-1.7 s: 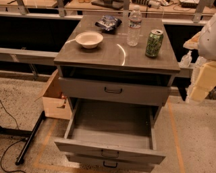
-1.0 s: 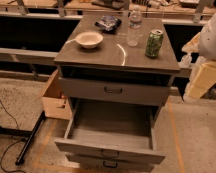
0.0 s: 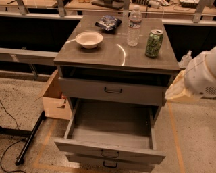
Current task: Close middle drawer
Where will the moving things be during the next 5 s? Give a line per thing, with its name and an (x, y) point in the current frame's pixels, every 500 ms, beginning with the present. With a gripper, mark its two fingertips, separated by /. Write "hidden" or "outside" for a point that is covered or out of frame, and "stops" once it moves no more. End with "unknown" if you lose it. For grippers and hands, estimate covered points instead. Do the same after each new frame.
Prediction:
robot gripper: (167, 93)/(166, 98) (150, 112)/(149, 117) (144, 120)/(144, 124) (143, 126)/(143, 130) (140, 137)/(140, 141) (136, 148)/(136, 152) (133, 152)/(133, 156) (132, 153)/(132, 157) (129, 156)/(129, 160) (128, 158)/(128, 162) (128, 155)/(128, 159)

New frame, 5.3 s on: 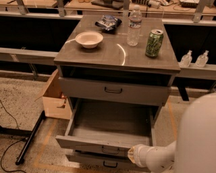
gray drawer with black handle: (111, 126) (112, 122) (112, 117) (112, 114) (113, 112) (113, 110) (113, 107) (113, 107) (114, 106) (114, 104) (114, 101)
robot gripper: (129, 152)/(129, 156) (123, 145)/(123, 149) (121, 139)/(120, 142) (120, 134)/(120, 137) (121, 132)/(120, 135) (122, 129)/(121, 133) (125, 127)/(124, 130) (125, 126)/(124, 129) (127, 125)/(126, 128) (128, 121)/(127, 125) (128, 118)/(128, 121)

